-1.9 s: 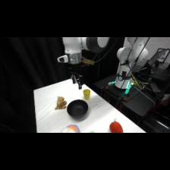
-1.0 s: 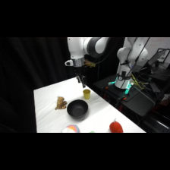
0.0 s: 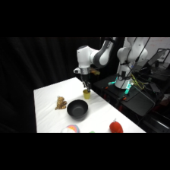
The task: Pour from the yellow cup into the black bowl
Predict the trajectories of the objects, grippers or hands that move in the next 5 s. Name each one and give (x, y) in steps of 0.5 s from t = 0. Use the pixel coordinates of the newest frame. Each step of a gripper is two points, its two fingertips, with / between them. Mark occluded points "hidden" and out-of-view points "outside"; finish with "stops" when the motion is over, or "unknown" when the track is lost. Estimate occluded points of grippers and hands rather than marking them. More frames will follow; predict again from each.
yellow cup: (87, 94) (87, 94) (87, 94) (85, 92) (83, 89) (81, 87) (84, 94) (87, 101) (90, 96) (95, 93) (96, 90)
gripper: (85, 87)/(89, 92) (86, 91)/(90, 96) (86, 94)/(89, 98) (86, 96)/(86, 97) (84, 93)/(84, 94) (82, 89)/(83, 89) (85, 96)/(85, 96) (91, 102)/(92, 102) (94, 95)/(95, 95) (98, 90)/(99, 90) (99, 86)/(99, 86)

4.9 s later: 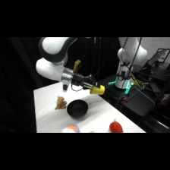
yellow cup: (97, 90) (92, 92) (87, 93) (82, 93) (77, 90) (76, 88) (80, 90) (82, 92) stops
gripper: (100, 87)/(100, 86) (96, 87)/(97, 87) (90, 91)/(90, 91) (86, 93)/(86, 93) (78, 90)/(79, 90) (78, 89)/(78, 89) (82, 93)/(82, 93) (82, 94)/(83, 94) (83, 94)/(83, 95) (82, 91)/(85, 96) (81, 88)/(84, 92)

